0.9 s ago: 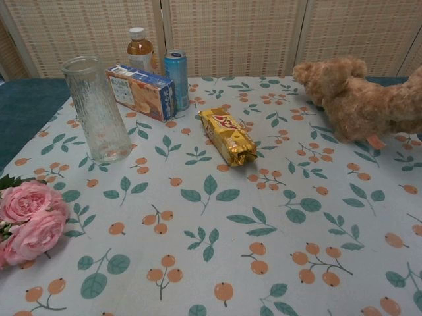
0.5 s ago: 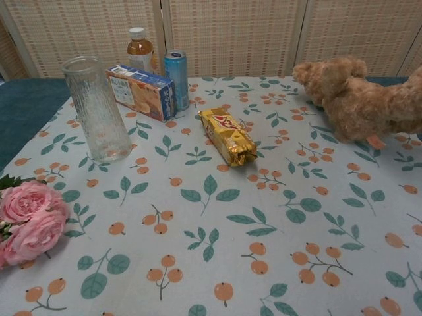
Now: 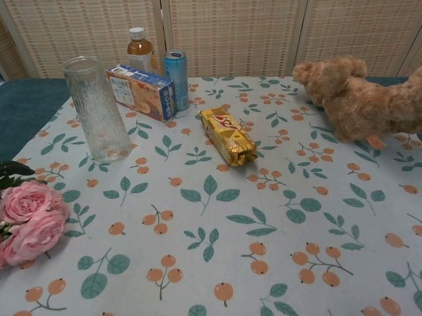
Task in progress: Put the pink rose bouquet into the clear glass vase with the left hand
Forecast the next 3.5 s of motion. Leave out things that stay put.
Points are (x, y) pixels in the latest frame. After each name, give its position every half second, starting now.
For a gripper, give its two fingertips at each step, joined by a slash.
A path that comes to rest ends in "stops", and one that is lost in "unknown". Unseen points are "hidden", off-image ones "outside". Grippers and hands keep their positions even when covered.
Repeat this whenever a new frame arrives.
pink rose bouquet: (28, 221) (22, 228) (32, 171) hidden (61, 21) (76, 25) (87, 29) (69, 39)
left gripper: (34, 172)/(16, 192) outside outside outside outside outside (83, 21)/(86, 16) (76, 73)/(79, 66)

